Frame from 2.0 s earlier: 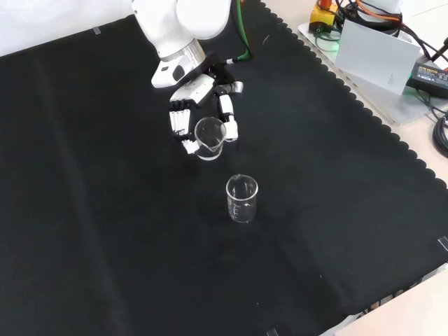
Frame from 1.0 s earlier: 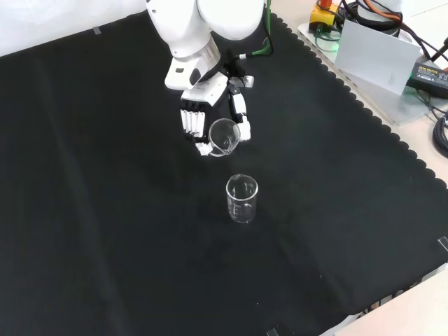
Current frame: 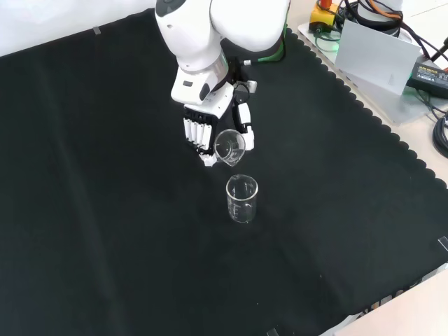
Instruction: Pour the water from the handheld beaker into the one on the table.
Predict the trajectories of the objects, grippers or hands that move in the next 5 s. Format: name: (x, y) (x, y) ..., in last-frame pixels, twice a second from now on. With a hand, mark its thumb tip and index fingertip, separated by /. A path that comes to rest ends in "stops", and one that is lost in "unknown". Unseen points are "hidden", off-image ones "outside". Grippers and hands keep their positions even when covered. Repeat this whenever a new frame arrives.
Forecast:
clear glass beaker: (229, 146) (228, 150) (229, 151) (231, 152) (233, 154) (235, 158) (237, 159) (238, 156) stops
white five-fingered robot hand: (248, 147)/(214, 162) (247, 151)/(212, 165) (248, 153)/(213, 167) (249, 154)/(215, 168) (251, 156)/(217, 170) (253, 160)/(220, 174) (254, 161)/(221, 175) (255, 159)/(222, 173) stops

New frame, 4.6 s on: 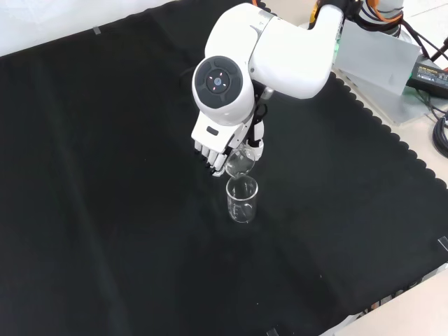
clear glass beaker: (239, 155) (240, 154) (240, 154) (241, 153) (241, 154) (243, 158) (245, 161) stops
white five-fingered robot hand: (256, 158)/(223, 171) (257, 157)/(223, 171) (257, 157)/(224, 171) (258, 156)/(224, 170) (258, 157)/(224, 171) (259, 160)/(226, 175) (261, 163)/(227, 178) stops

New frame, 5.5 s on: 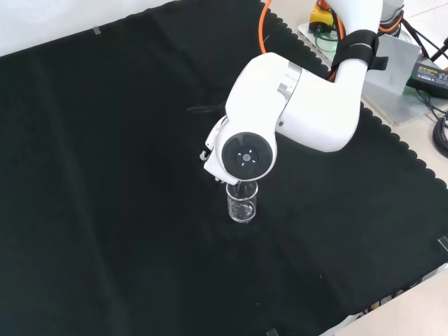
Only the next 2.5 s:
clear glass beaker: (246, 161) (245, 159) (244, 158) (242, 157) (237, 151) (227, 146)
white five-fingered robot hand: (262, 162)/(227, 178) (261, 160)/(226, 177) (260, 159)/(225, 176) (259, 158)/(224, 175) (254, 153)/(220, 167) (245, 146)/(210, 161)

